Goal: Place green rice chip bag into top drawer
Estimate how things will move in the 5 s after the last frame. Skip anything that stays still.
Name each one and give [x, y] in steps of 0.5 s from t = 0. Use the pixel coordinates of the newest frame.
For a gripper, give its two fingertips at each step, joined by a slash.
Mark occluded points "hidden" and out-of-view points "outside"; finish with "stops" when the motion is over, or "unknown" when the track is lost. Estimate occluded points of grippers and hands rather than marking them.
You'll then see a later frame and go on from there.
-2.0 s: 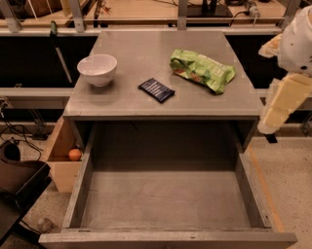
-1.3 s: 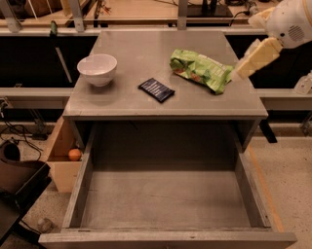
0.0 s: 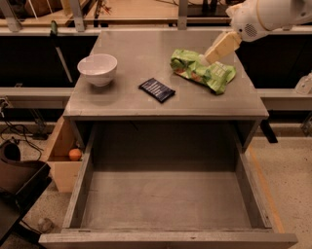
green rice chip bag: [202, 70] [202, 70] [202, 70] [204, 69] [209, 66] stops
robot gripper: [204, 64]/[202, 57] [195, 72]/[199, 61] [195, 76]/[201, 63] [196, 78]/[203, 65] [197, 75]/[203, 66] [197, 73]/[201, 68] stops

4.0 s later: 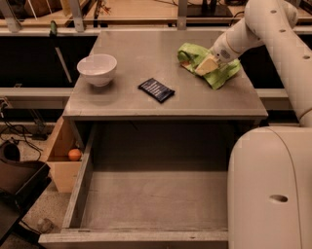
green rice chip bag: [209, 65] [209, 65] [209, 65] [209, 65] [209, 65] [209, 65] [209, 65] [207, 51] [197, 29] [213, 18] [229, 7]
robot gripper: [197, 73]/[200, 68] [197, 73]/[200, 68] [197, 73]/[200, 68] [197, 73]/[200, 68] [197, 73]/[200, 68] [197, 73]/[200, 68] [197, 73]/[200, 68] [195, 61]/[198, 56] [184, 42]/[188, 37] [198, 30]/[202, 24] [213, 18]/[216, 11]

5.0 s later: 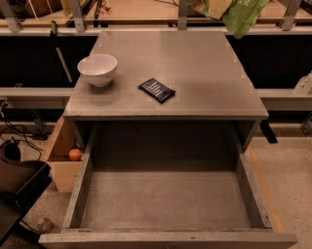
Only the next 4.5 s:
green rice chip bag: [229, 7] [245, 36] [261, 64] [265, 91] [248, 115] [231, 138] [212, 160] [198, 174] stops
robot gripper: [213, 18]/[216, 11] [229, 47]/[233, 40] [246, 77]/[250, 68] [252, 105]/[256, 95] [235, 126]/[239, 117] [219, 148]/[222, 139] [203, 169]/[206, 161] [191, 183]/[194, 175] stops

